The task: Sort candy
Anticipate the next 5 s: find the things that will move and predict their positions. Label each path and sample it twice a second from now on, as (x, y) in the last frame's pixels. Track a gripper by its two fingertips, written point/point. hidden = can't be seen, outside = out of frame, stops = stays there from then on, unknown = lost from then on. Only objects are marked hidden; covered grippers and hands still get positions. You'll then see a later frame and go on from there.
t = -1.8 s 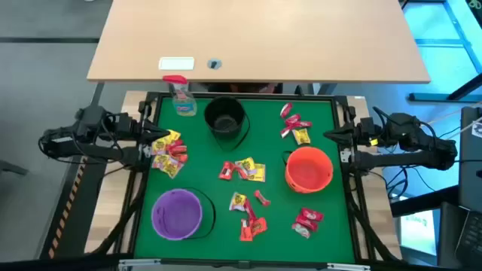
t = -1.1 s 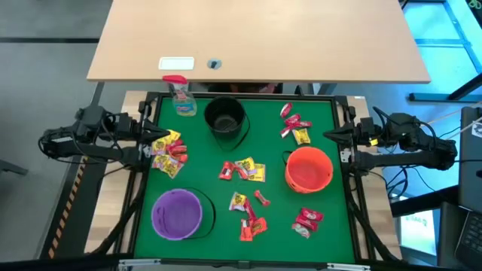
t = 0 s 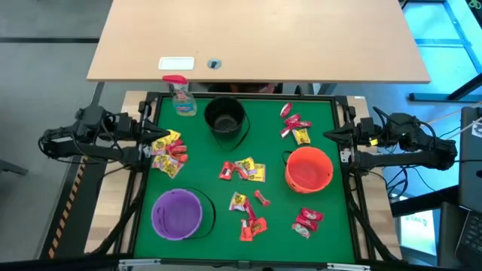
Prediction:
robot's right gripper: (322, 136)/(322, 135) (323, 135)/(323, 135) (323, 135)/(323, 135) (323, 133)/(323, 133) (323, 133)/(323, 132) (306, 129)/(306, 129) (298, 122)/(298, 121) (299, 109)/(299, 108) (300, 110)/(302, 103) (294, 118)/(297, 110) (290, 124)/(293, 116)

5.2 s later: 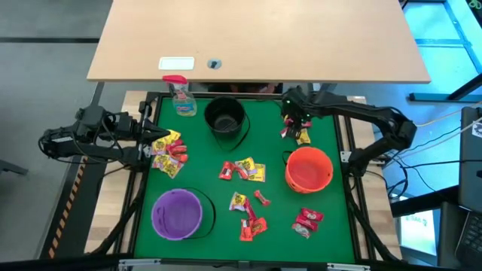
pink wrapped candy: (287, 130) hidden hidden hidden hidden hidden (267, 123) (260, 120) (246, 110) (232, 100) (231, 105)
robot's right gripper: (289, 125)/(292, 118) (286, 129)/(287, 121) (282, 132)/(283, 124) (284, 137)/(284, 129) (284, 136)/(283, 129) (282, 132)/(282, 131) (268, 122)/(268, 121) (263, 127)/(262, 126) (251, 114)/(251, 113) (229, 98)/(230, 96) (229, 101)/(230, 98)

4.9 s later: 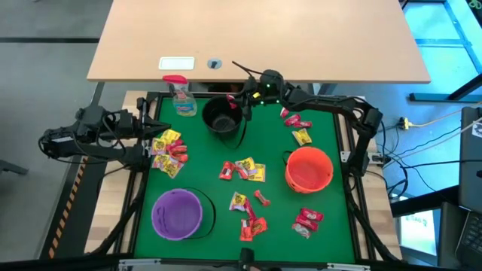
pink wrapped candy: (231, 102) (230, 117) (227, 122) stops
robot's right gripper: (229, 100)/(229, 98) (230, 103)/(231, 98) (263, 106)/(264, 100) (285, 106)/(287, 101) (288, 119)/(291, 114) (291, 121)/(294, 117) (287, 121)/(289, 116) (286, 126)/(289, 118) (288, 126)/(290, 120) (288, 123)/(288, 122) (291, 120)/(291, 120)

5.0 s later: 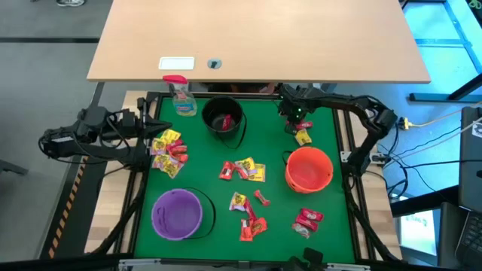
pink wrapped candy: (291, 121) hidden hidden hidden hidden (285, 112) (271, 96) (237, 103) (227, 109) (221, 122) (224, 121)
robot's right gripper: (291, 120)/(291, 120) (288, 117)/(288, 116) (288, 128)/(291, 120) (290, 127)/(291, 122) (290, 123)/(291, 123) (291, 114)/(291, 114) (266, 101)/(266, 101) (235, 110)/(235, 109) (226, 114)/(226, 114) (226, 117)/(226, 112) (248, 133)/(249, 127)

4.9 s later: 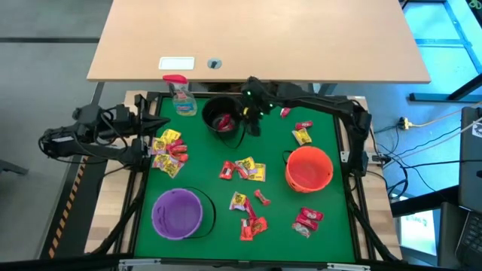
robot's left gripper: (171, 121)/(171, 121) (193, 129)/(193, 129) (212, 134)/(212, 141) (223, 146)/(222, 157) (225, 157)/(223, 168) (229, 164)/(226, 175) (231, 169)/(227, 180) (231, 169)/(226, 182) (230, 168)/(226, 180) (228, 169)/(226, 174) (228, 166)/(228, 166)
robot's right gripper: (241, 128)/(241, 122) (263, 132)/(263, 125) (275, 124)/(277, 117) (278, 119)/(281, 112) (272, 120)/(276, 113) (271, 119)/(275, 114) (270, 119)/(274, 113) (270, 119)/(274, 113) (269, 121)/(273, 115) stops

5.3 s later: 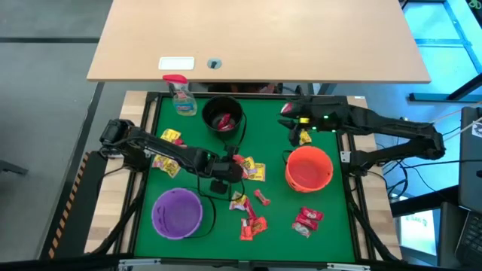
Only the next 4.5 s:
red wrapped candy bar: (237, 163) (264, 158) (276, 163) (270, 164) (257, 159) (250, 157) (250, 156) (250, 155) stops
robot's left gripper: (239, 166)/(239, 167) (265, 163)/(265, 163) (274, 167)/(274, 167) (266, 167)/(266, 167) (254, 163)/(254, 163) (247, 160)/(247, 160) (247, 160)/(247, 160) (248, 157)/(248, 157) (249, 156)/(249, 156) (248, 148)/(247, 151)
robot's right gripper: (279, 120)/(282, 114) (300, 117)/(302, 111) (300, 138)/(300, 131) (283, 149)/(281, 142) (272, 152)/(270, 145) (263, 156)/(262, 148) (258, 158)/(256, 142) (251, 166)/(248, 151) (250, 161)/(249, 155) (250, 155)/(249, 153)

